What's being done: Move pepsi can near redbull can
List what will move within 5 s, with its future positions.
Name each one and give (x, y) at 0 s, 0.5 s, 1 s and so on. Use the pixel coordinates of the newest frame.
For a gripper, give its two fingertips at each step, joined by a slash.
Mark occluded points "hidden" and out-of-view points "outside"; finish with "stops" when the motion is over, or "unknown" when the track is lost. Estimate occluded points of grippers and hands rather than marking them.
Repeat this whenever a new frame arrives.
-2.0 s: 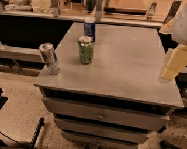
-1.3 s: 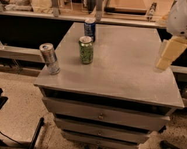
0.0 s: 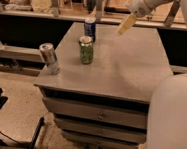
blue pepsi can: (90, 30) (90, 30) (90, 30) (90, 30) (90, 30) (90, 30) (91, 29) (82, 22) (75, 14) (69, 5) (69, 1)
robot gripper with yellow fingers: (118, 34)/(124, 5) (99, 23)/(107, 1) (85, 17)/(94, 1) (85, 23)/(93, 9) (85, 29)/(92, 17) (85, 30)/(91, 20) (87, 29)/(90, 23) (78, 23)/(82, 17) outside outside outside

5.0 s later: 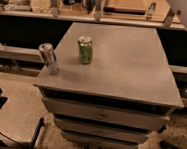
blue pepsi can: (69, 1) (67, 3) (66, 4) (64, 12) (61, 24) (63, 41) (62, 54) (63, 59) (64, 63) (64, 66) (66, 64)
robot gripper with yellow fingers: outside outside (58, 1)/(64, 0) (55, 8)/(62, 4) (53, 23)/(61, 15) (54, 40)/(62, 32) (53, 56)/(61, 46) (55, 63)/(61, 52) (56, 67)/(62, 55) (56, 69)/(62, 58) (59, 67)/(65, 56)

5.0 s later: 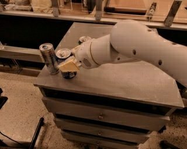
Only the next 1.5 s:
robot gripper with yellow fingers: (59, 67)/(65, 56) (61, 72)/(79, 42) (72, 69)/(95, 35) (82, 65)/(106, 33)

